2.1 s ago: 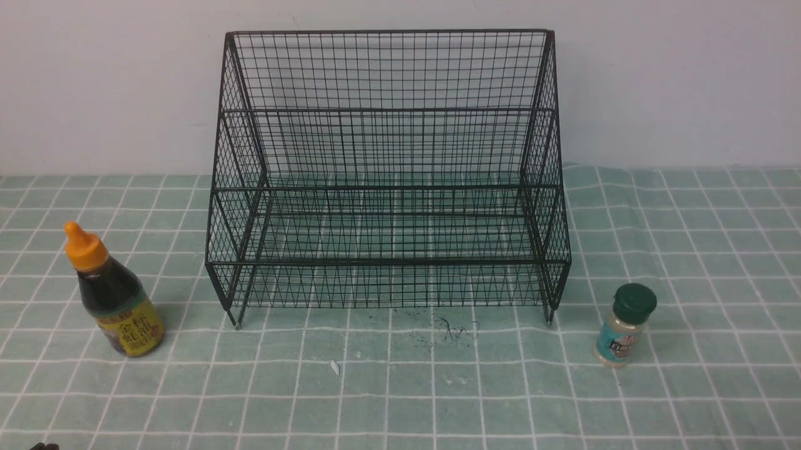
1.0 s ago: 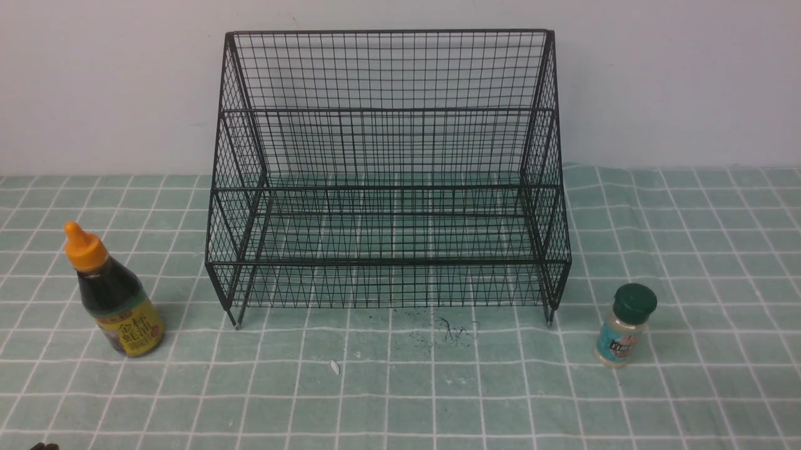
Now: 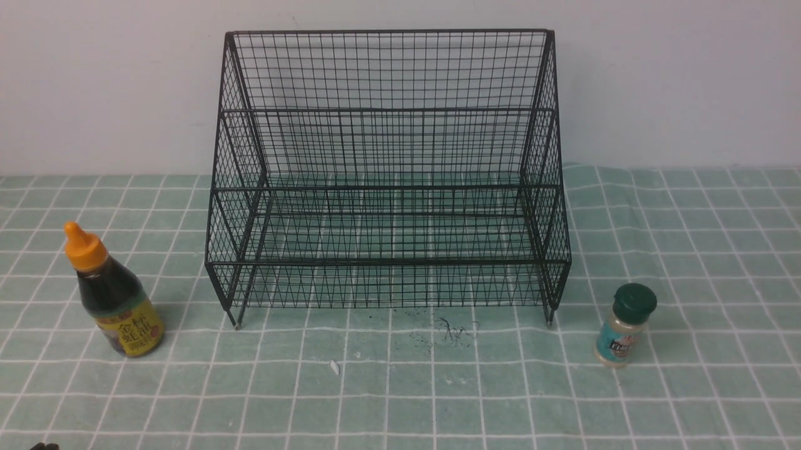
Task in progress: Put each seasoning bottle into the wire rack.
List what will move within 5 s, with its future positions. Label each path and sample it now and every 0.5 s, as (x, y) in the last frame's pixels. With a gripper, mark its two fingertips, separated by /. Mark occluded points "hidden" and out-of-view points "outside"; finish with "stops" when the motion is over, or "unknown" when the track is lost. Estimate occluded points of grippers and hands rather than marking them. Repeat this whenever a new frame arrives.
spice jar with green cap: (625, 325) (625, 325) (624, 286) (623, 248) (531, 175) (489, 246) stops
robot's right gripper: outside (697, 267)/(731, 264) (616, 302)/(672, 297) (631, 286)/(666, 281) (527, 153)/(560, 141) (476, 239)/(502, 223) (476, 216)/(518, 194) outside outside outside outside

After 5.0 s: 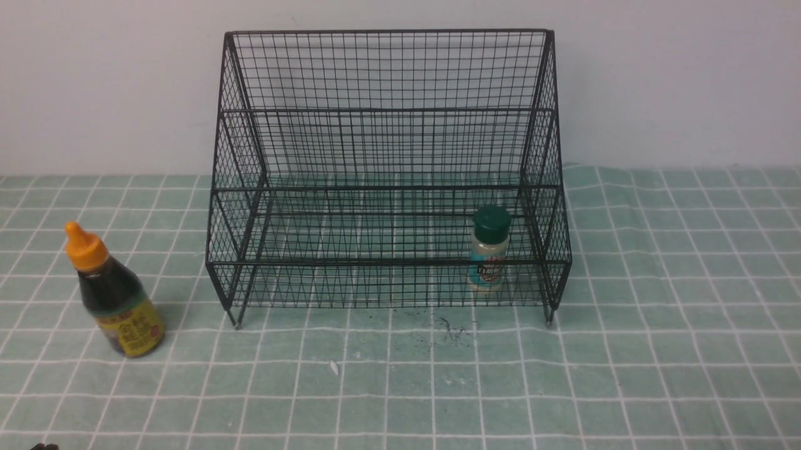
dark sauce bottle with orange cap: (115, 295) (115, 295) (115, 295) (115, 295) (115, 295) (115, 295) (115, 295) (112, 288) (97, 252) (82, 217) (178, 94)
robot's left gripper: outside outside outside outside outside (54, 366)/(54, 366) (76, 311)/(76, 311) (31, 205)/(80, 210) (51, 253)/(112, 254) (50, 234)/(86, 234) (144, 0)/(181, 6)

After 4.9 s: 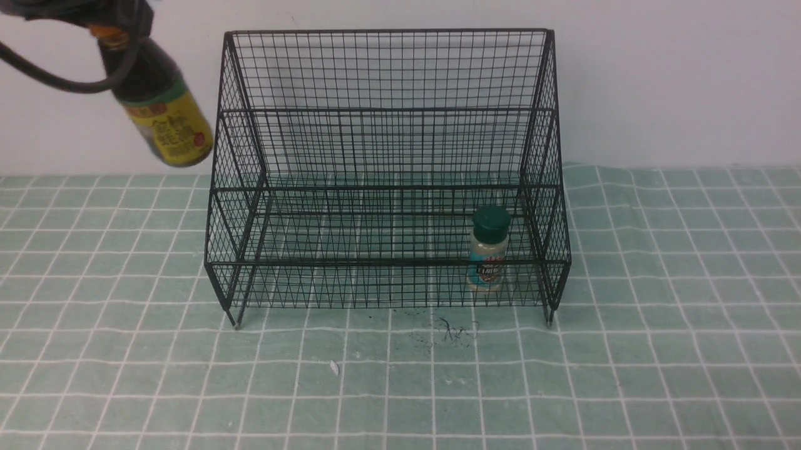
dark sauce bottle with orange cap: (153, 90) (256, 121) (273, 188) (279, 185) stops
robot's left gripper: (99, 15)/(138, 20) (231, 52)/(262, 58) (257, 136)/(283, 142) (239, 113)/(285, 123) outside outside outside outside outside stops

